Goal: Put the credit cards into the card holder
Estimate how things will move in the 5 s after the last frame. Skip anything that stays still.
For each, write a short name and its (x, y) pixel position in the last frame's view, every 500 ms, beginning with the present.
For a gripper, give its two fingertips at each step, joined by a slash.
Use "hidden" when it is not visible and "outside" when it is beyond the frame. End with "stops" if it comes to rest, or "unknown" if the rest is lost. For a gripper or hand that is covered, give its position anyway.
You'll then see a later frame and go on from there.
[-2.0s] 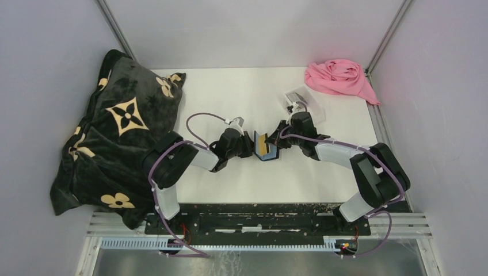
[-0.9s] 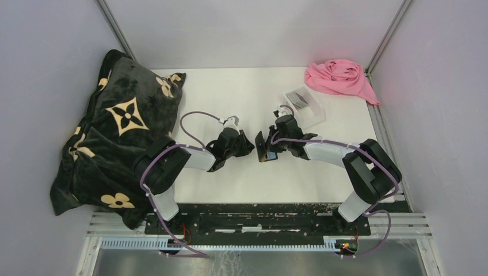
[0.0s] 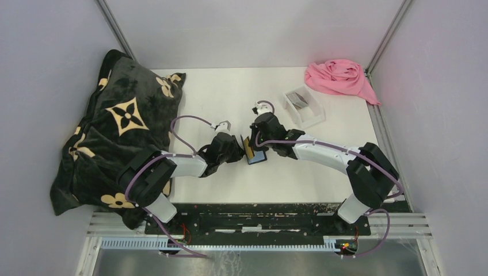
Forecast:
black card holder with blue lining: (254, 151) (256, 149) (255, 147) (248, 146) (241, 147) (237, 148) (235, 148) (234, 148) (233, 148) stops
robot's left gripper: (240, 153)/(243, 152) (244, 151)/(247, 150) (247, 143)/(249, 143) (235, 149)/(239, 148) (214, 160)/(220, 158) (210, 148)/(215, 146) (216, 142)/(219, 140) (216, 136)/(218, 135) (222, 136)/(224, 134) (222, 141)/(223, 139) (219, 149)/(221, 147)
robot's right gripper: (250, 144)/(250, 144) (248, 148)/(248, 148) (250, 150)/(250, 150) (244, 148)/(244, 148) (238, 149)/(238, 149) (235, 150)/(235, 150) stops

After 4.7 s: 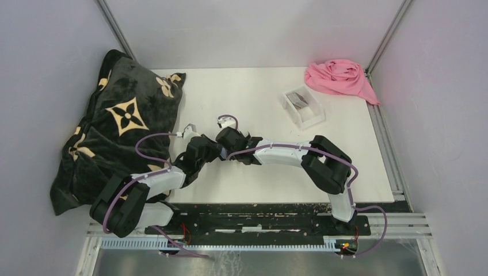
gold credit card with black stripe: hidden hidden (237, 152) (237, 148) (238, 143) (234, 139) (234, 138) (234, 137) stops
robot's right gripper: (232, 151)/(232, 151) (233, 150)/(233, 150) (235, 147)/(235, 147) (237, 143)/(237, 143) (237, 138)/(237, 138) (233, 135)/(233, 135) (233, 133)/(233, 133) (235, 133)/(235, 133) stops

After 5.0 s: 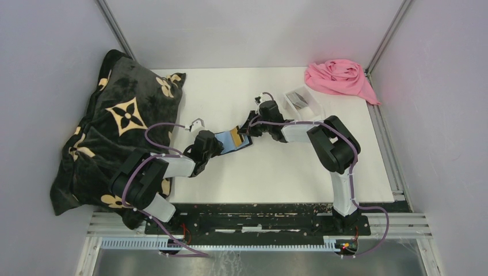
robot's left gripper: (221, 144)/(221, 144) (221, 144)/(221, 143) (221, 144)/(221, 144) (221, 144)/(221, 144) (219, 146)/(219, 146) (216, 148)/(216, 148) (216, 149)/(216, 149) (217, 148)/(217, 148) (216, 149)/(216, 149) (211, 154)/(211, 154) (209, 155)/(209, 155)

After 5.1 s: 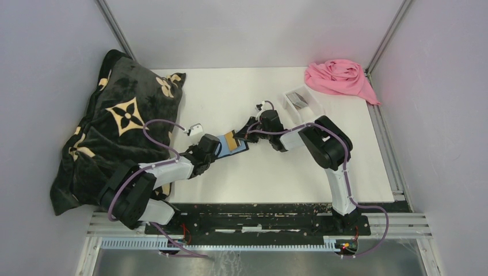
black card holder with blue lining: (230, 144) (231, 143) (232, 142) (232, 141) (233, 141) (233, 140) (233, 139) (233, 138) stops

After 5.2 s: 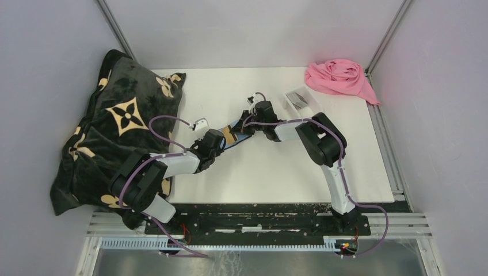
gold credit card with black stripe: (230, 136) (229, 137) (230, 139) (230, 142) (230, 143) stops
robot's right gripper: (231, 133)/(231, 133) (229, 134)/(230, 134) (226, 135)/(231, 135) (225, 138)/(231, 137) (225, 139)/(231, 139) stops

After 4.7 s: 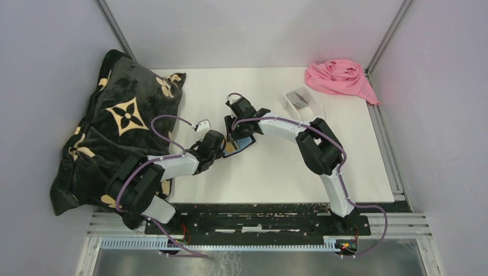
robot's left gripper: (218, 149)/(218, 149) (217, 149)/(218, 149) (214, 148)/(218, 146) (213, 147)/(217, 145) (211, 145)/(217, 143) (212, 143)/(218, 140) (216, 138)/(222, 135) (217, 130)/(229, 124) (236, 110)/(249, 104) (239, 98)/(251, 92) (236, 99)/(248, 94)
robot's right gripper: (228, 141)/(234, 139) (228, 142)/(234, 140) (227, 141)/(234, 139) (226, 141)/(234, 139) (226, 141)/(234, 139) (227, 141)/(235, 139) (230, 133)/(238, 130) (257, 98)/(260, 97) (279, 85)/(293, 84) (295, 78)/(308, 80) (289, 89)/(301, 91)

